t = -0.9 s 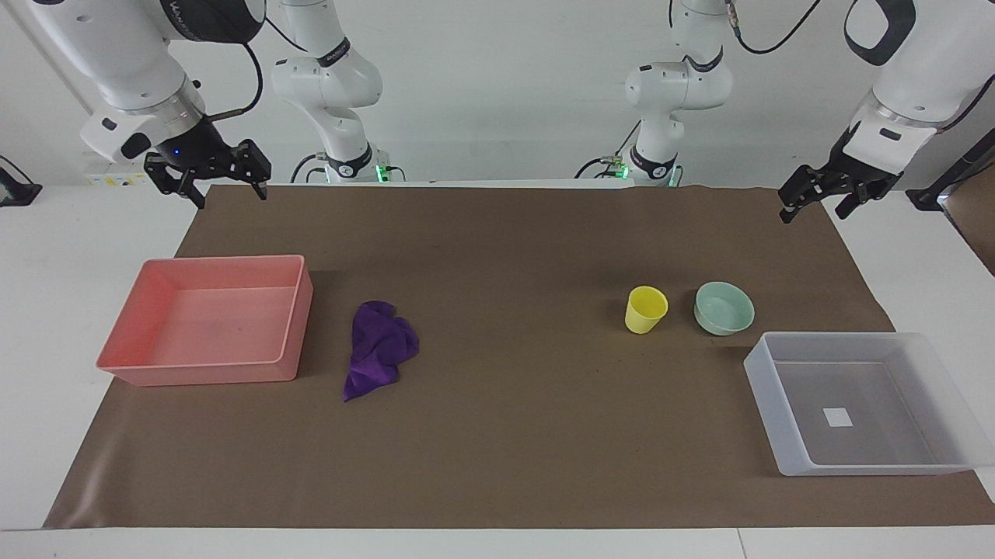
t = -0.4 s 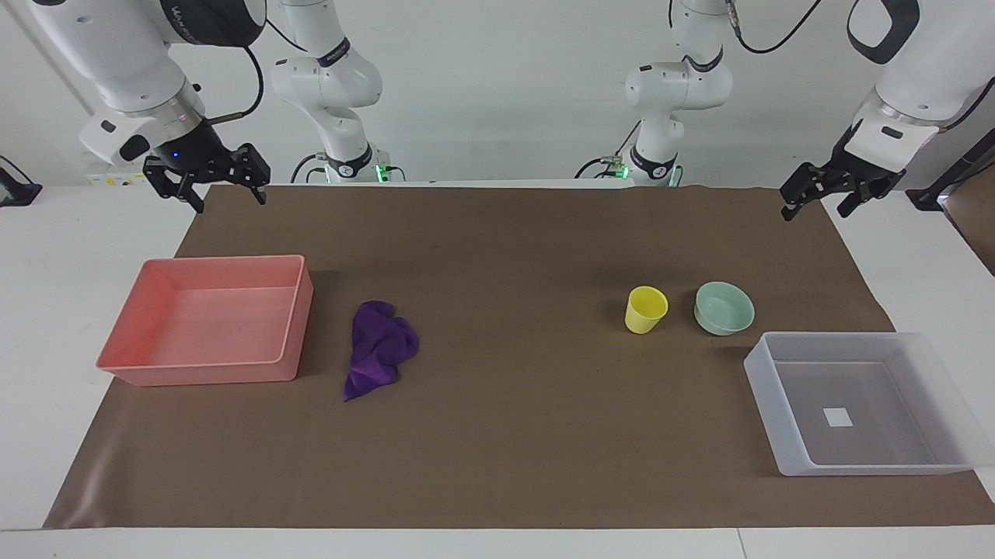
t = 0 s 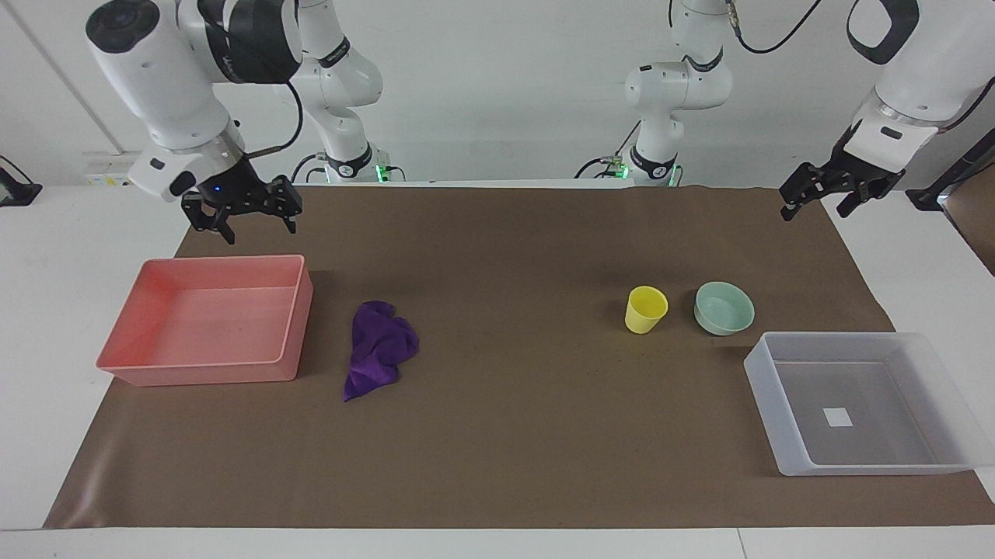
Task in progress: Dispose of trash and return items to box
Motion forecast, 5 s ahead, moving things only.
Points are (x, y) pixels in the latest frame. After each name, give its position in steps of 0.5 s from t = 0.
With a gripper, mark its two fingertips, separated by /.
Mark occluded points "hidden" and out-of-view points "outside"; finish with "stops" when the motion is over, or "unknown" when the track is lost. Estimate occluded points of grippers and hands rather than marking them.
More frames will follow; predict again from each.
purple cloth: (378, 348) (378, 348) (378, 348) (378, 351) (372, 344) (349, 321) (265, 291) (221, 284) (227, 294) (238, 308) (242, 315)
pale green bowl: (724, 307) (724, 307) (724, 306) (714, 287) (754, 289) (834, 353) (840, 407) stops
robot's left gripper: (791, 216)/(842, 213) (753, 268)/(794, 262) (715, 291)/(743, 286) (726, 290)/(730, 289) (781, 256)/(783, 256) (863, 327)/(864, 327) (854, 392)/(856, 390) (833, 347)/(864, 331) (679, 284)/(718, 275) (648, 291)/(679, 283) (659, 303)/(662, 303)
robot's right gripper: (236, 241)/(292, 232) (308, 315)/(358, 303) (347, 351)/(392, 339) (368, 354)/(403, 345) (381, 346)/(387, 344) (348, 321)/(354, 320) (262, 282)/(268, 281) (204, 279)/(209, 279) (221, 300)/(226, 300) (207, 303)/(244, 301) (212, 278)/(262, 273)

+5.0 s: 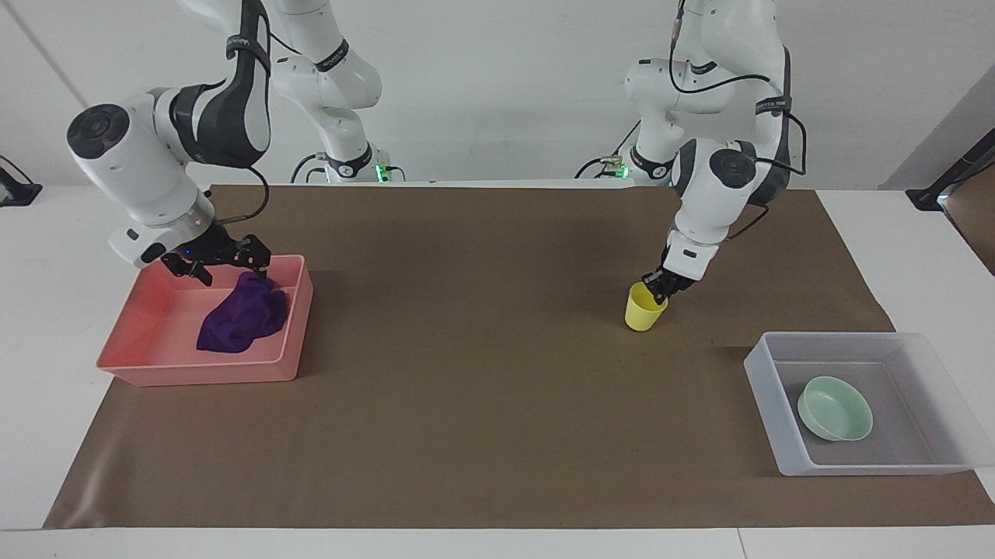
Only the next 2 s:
yellow cup: (645, 306) (668, 309) (846, 358) (848, 384) (847, 399)
robot's left gripper: (659, 303)/(662, 303) (693, 303)/(695, 302) (859, 345)/(860, 343) (852, 378)/(853, 377) (841, 362)/(860, 346)
robot's right gripper: (211, 281)/(262, 276) (205, 223)/(257, 220) (206, 179)/(259, 176) (208, 173)/(262, 169) (202, 180)/(258, 176)

